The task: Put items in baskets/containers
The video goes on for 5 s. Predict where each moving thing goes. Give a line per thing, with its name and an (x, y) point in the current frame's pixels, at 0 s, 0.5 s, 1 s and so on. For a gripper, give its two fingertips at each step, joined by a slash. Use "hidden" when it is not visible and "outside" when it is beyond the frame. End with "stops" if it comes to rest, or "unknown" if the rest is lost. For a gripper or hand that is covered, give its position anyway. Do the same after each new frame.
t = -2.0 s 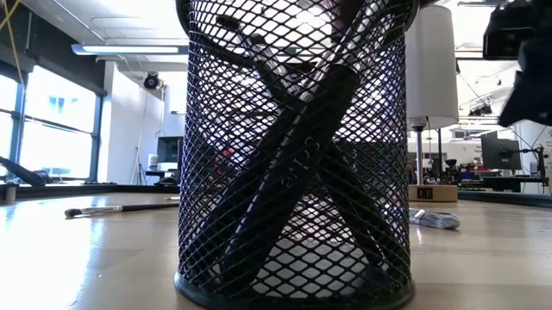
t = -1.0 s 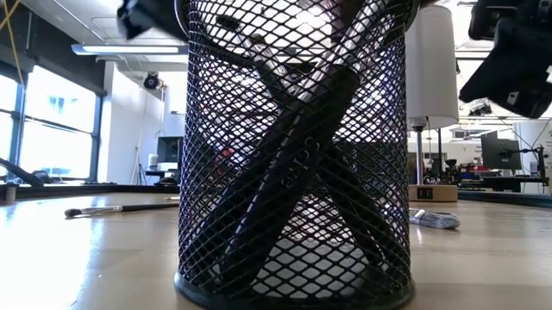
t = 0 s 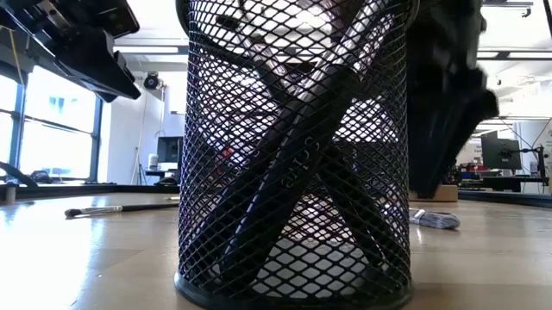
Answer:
wide makeup brush with grey bristles: (404, 215) (423, 212) hidden hidden hidden hidden hidden hidden hidden hidden hidden
robot's left gripper: (138, 93)/(138, 93) (141, 92)/(141, 92) (170, 78)/(167, 75) (233, 23)/(229, 26) (281, 6)/(277, 19) outside/(304, 13) (313, 2)/(310, 9) (305, 19)/(303, 24) (259, 32)/(257, 33) outside outside
robot's right gripper: (421, 193)/(429, 193) (451, 238)/(461, 236) (401, 148)/(402, 149) (346, 34)/(347, 35) outside outside outside outside (377, 26)/(385, 44) (550, 41)/(550, 43) outside

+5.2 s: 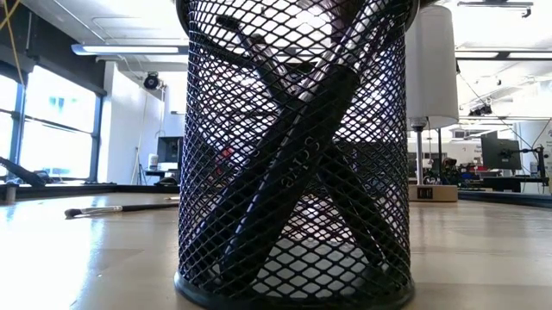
robot's left gripper: outside outside outside (190, 53)/(190, 53) (140, 113)/(140, 113) (150, 115)/(150, 115) (152, 111)/(152, 111) (152, 111)/(152, 111) (161, 107)/(159, 104) (221, 45)/(211, 54) (254, 68)/(243, 83)
robot's right gripper: outside outside outside (435, 95)/(435, 96) (303, 121)/(303, 121) (325, 160)/(325, 160) (320, 195)/(330, 195) (334, 217)/(336, 216) (315, 156)/(315, 156) (279, 81)/(279, 81) (254, 43)/(254, 43)

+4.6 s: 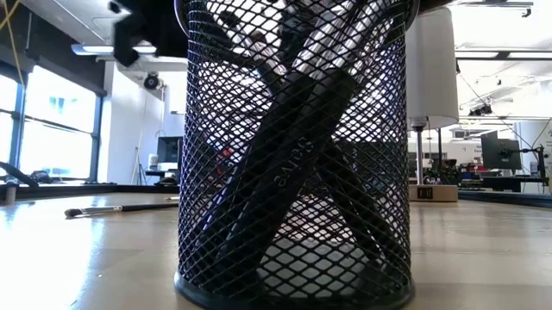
slim black makeup brush: hidden hidden hidden hidden hidden (285, 60) (254, 91) (247, 99) stops
robot's left gripper: (233, 47)/(223, 59) (253, 69)/(243, 83) (245, 78)/(244, 79) (247, 15)/(247, 14) outside outside outside (237, 41)/(237, 41) (167, 112)/(167, 112) (174, 128)/(174, 128) (195, 121)/(194, 118)
robot's right gripper: (272, 75)/(272, 75) (254, 41)/(254, 41) (251, 30)/(254, 36) (387, 88)/(395, 101) outside outside outside (477, 93)/(477, 97) (344, 85)/(345, 85) (291, 105)/(291, 105) (352, 162)/(352, 162)

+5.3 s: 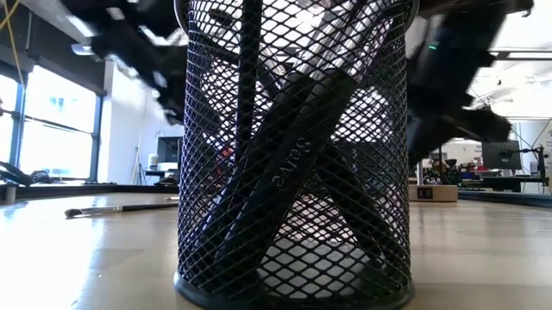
robot's left gripper: (219, 133)/(221, 126) (263, 167)/(274, 163) (263, 194)/(276, 194) (266, 198)/(267, 198) (268, 195)/(269, 195) (262, 175)/(272, 175) (256, 191)/(273, 192) (255, 207)/(272, 208) (260, 208)/(262, 208) (257, 213)/(257, 213) (218, 207)/(218, 207)
robot's right gripper: (395, 175)/(395, 175) (424, 170)/(424, 170) (427, 149)/(427, 149) (429, 149)/(429, 149) (426, 148)/(426, 148) (428, 152)/(428, 152) (430, 152)/(430, 152) (433, 154)/(433, 154) (434, 154)/(434, 154) (430, 153)/(430, 153) (415, 140)/(415, 140)

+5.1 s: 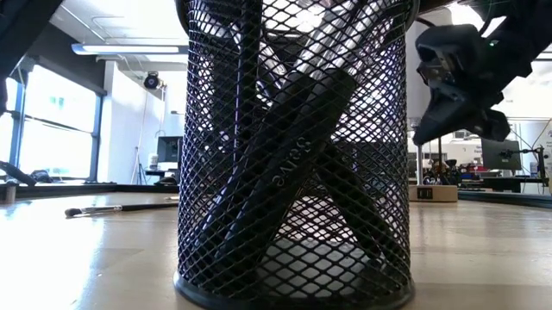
small black brush with silver ferrule: hidden (417, 202) (423, 203) (429, 204) (430, 204) (430, 203) (424, 203) (423, 203) (425, 203) stops
robot's left gripper: (215, 207)/(215, 207) (186, 174)/(186, 174) (181, 166)/(181, 166) (189, 163)/(189, 163) (194, 160)/(194, 160) (193, 159)/(193, 159) (198, 157)/(198, 157) (197, 157)/(197, 157) (197, 157)/(197, 157) (196, 157)/(196, 157) (216, 145)/(216, 145)
robot's right gripper: (416, 142)/(416, 142) (460, 161)/(461, 161) (444, 186)/(462, 183) (448, 211)/(461, 210) (435, 209)/(446, 208) (432, 213)/(446, 212) (407, 206)/(421, 206) (409, 205)/(423, 206) (441, 216)/(456, 217) (447, 163)/(451, 164) (422, 167)/(417, 166)

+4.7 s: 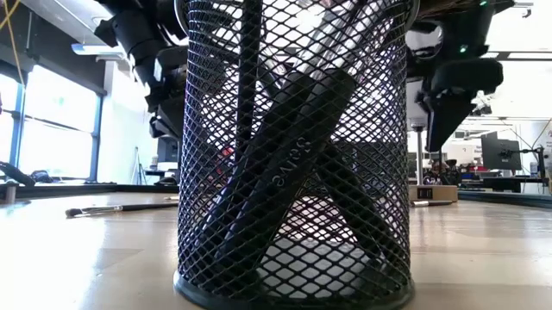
slim black makeup brush: (247, 99) (247, 99) (247, 99) (247, 99) (247, 99) (247, 99) (247, 99) (247, 99) (221, 99) stops
small black brush with silver ferrule: (429, 203) (429, 203) (429, 203) (445, 187) (438, 126) hidden hidden (269, 0) (241, 108) (238, 112) (238, 112)
robot's left gripper: (203, 154)/(203, 154) (218, 143)/(218, 143) (219, 143)/(219, 143) (216, 142)/(216, 142) (206, 85)/(206, 85) (194, 69)/(194, 69) (171, 49)/(171, 49) (127, 17)/(127, 17) (113, 10)/(113, 10) (127, 50)/(126, 47) (132, 149)/(141, 147)
robot's right gripper: (433, 151)/(431, 150) (426, 180)/(416, 179) (420, 210)/(412, 208) (425, 198)/(425, 198) (373, 52)/(373, 52) outside outside outside outside outside (419, 91)/(430, 100)

